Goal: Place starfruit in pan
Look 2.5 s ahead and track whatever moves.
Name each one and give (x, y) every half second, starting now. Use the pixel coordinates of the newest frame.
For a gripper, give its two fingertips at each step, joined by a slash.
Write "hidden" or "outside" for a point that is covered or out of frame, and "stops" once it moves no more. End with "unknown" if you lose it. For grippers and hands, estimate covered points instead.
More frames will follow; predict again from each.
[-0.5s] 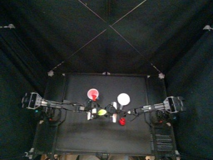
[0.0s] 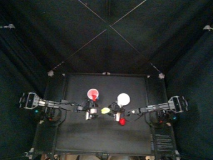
yellow-green starfruit: (105, 111) (112, 105) (119, 99) (121, 98) stops
left gripper: (98, 117)/(99, 108) (95, 116)/(96, 107) (92, 116)/(93, 106) stops
right gripper: (107, 113)/(107, 108) (112, 107)/(114, 102) (118, 101)/(121, 97) (119, 100)/(123, 96) stops

